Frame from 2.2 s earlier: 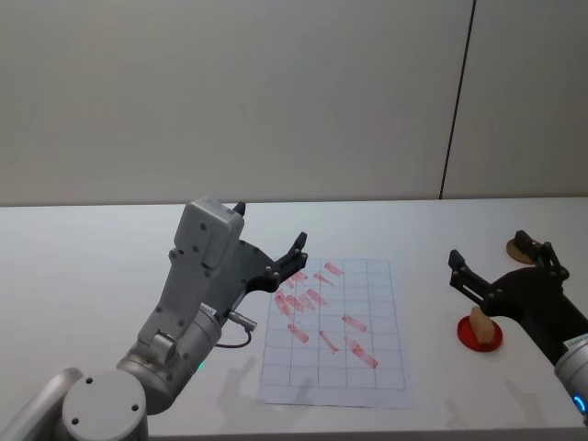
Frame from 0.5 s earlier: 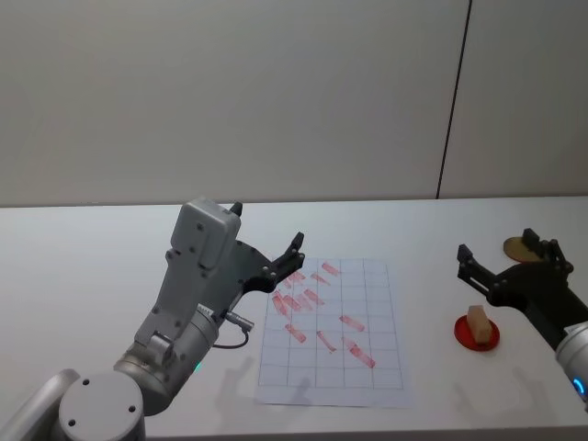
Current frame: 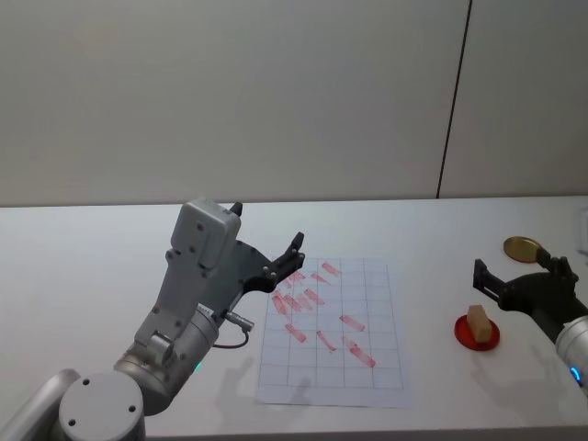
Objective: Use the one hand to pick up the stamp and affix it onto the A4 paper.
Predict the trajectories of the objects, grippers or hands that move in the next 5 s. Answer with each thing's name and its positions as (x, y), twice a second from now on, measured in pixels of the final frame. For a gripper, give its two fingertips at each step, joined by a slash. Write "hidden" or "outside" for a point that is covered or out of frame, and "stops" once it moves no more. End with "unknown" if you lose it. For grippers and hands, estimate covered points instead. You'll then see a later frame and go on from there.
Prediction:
wooden stamp: (481, 325) (481, 325) (481, 325) (481, 325) (483, 325) (486, 324) (486, 324) (480, 319) (462, 288) (433, 267) (399, 275)
robot's right gripper: (478, 267)/(536, 255) (474, 289)/(529, 279) (467, 309)/(520, 299) (459, 321)/(512, 310) (467, 322)/(501, 314) (482, 321)/(495, 318) (481, 323)/(493, 320) (479, 322)/(490, 319) (462, 282)/(474, 279) (430, 261)/(442, 257) (392, 277)/(402, 270)

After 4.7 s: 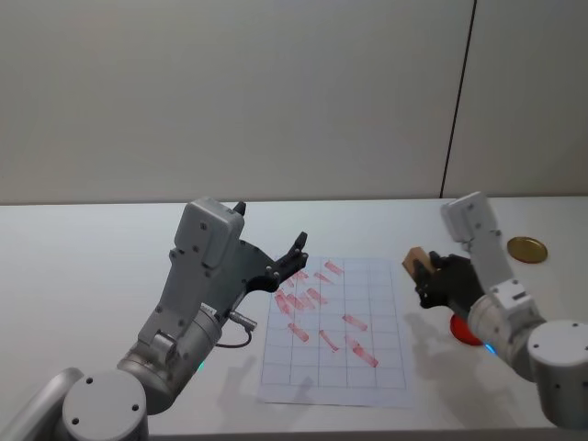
wooden stamp: (420, 266) (385, 281) (369, 291) (370, 297) (371, 302) (372, 307) (370, 307) (369, 306) (367, 275) (399, 272) (431, 269)
robot's right gripper: (415, 265)/(426, 260) (379, 282)/(388, 275) (363, 292)/(371, 284) (363, 297)/(371, 289) (366, 306)/(374, 298) (367, 310)/(375, 302) (368, 310)/(376, 303) (367, 310)/(375, 303) (361, 278)/(370, 271) (372, 237)/(382, 230) (416, 241)/(427, 235)

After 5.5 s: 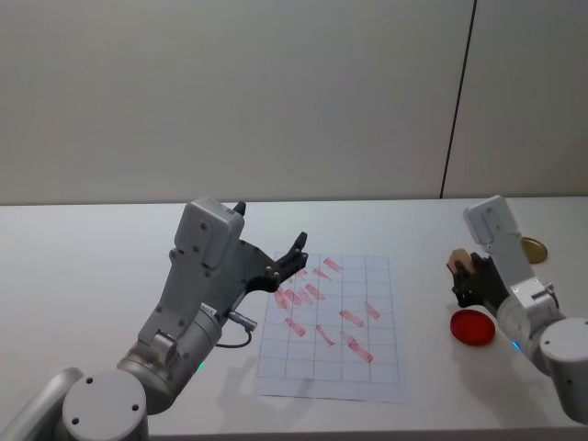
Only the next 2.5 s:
wooden stamp: (463, 266) (466, 284) (468, 301) (470, 314) stops
robot's right gripper: (456, 266)/(467, 260) (466, 293)/(477, 287) (463, 311)/(476, 304) (451, 310)/(484, 292) (447, 285)/(496, 260) (454, 259)/(507, 235)

